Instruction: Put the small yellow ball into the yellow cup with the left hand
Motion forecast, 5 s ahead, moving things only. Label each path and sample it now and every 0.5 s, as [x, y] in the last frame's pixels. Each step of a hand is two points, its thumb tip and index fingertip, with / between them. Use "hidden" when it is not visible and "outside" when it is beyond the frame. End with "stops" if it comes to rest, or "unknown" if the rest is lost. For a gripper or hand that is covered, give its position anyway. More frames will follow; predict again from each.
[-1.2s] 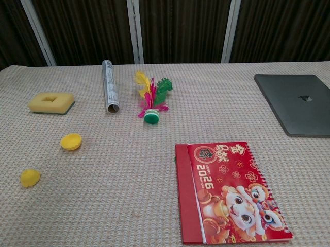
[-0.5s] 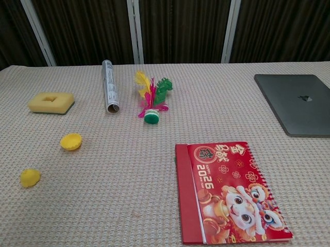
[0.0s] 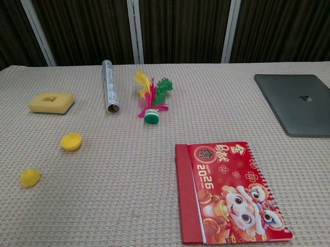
small yellow ball: [30, 178] [30, 178] [30, 178] [30, 178] [30, 178] [30, 178] [30, 177] [31, 177] [32, 173] [33, 164] [40, 146]
left robot hand: outside outside [4, 174]/[38, 134] [12, 183]/[38, 154] [15, 185]/[35, 164] [21, 187]/[40, 167] [26, 189]/[44, 170] [29, 189]/[44, 172] [30, 185]/[44, 170] [32, 175]/[44, 161] [39, 157]/[50, 144]

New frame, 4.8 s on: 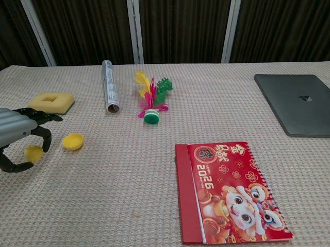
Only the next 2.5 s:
small yellow ball: [34, 153] [48, 134] [65, 136] [72, 138] stops
left robot hand: [32, 165]/[45, 151] [48, 145]/[58, 133] [63, 145]/[73, 134] [67, 146]/[80, 131] [54, 141]/[77, 113] outside

